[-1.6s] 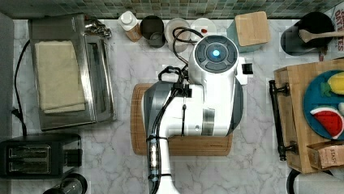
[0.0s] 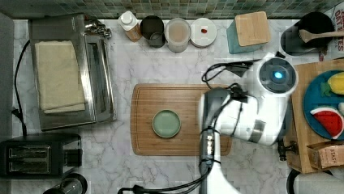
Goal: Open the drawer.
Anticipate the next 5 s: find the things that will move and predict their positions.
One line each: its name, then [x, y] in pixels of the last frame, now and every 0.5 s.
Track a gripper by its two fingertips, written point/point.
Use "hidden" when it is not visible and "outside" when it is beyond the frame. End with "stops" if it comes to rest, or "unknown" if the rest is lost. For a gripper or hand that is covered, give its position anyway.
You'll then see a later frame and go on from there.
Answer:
wooden drawer with black handle: [315, 117] [315, 117] [315, 117] [315, 117] [315, 117] [315, 117] [312, 118] [303, 119] [289, 121] [276, 123] [264, 124]
gripper: [258, 91]/[231, 93] [290, 98]/[264, 100] [297, 113]/[272, 115] [289, 117]/[265, 119] [283, 116]/[260, 118] [280, 112]/[257, 114] [278, 115]/[255, 116] [266, 116]/[244, 115] [252, 118]/[229, 115] [231, 116]/[210, 113] [222, 117]/[201, 113]

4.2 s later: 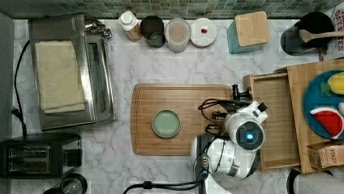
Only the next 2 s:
wooden drawer with black handle: [283, 122] [271, 124] [264, 124] stops
gripper: [243, 117]/[221, 114] [225, 116]/[204, 115] [222, 118]/[201, 112] stops

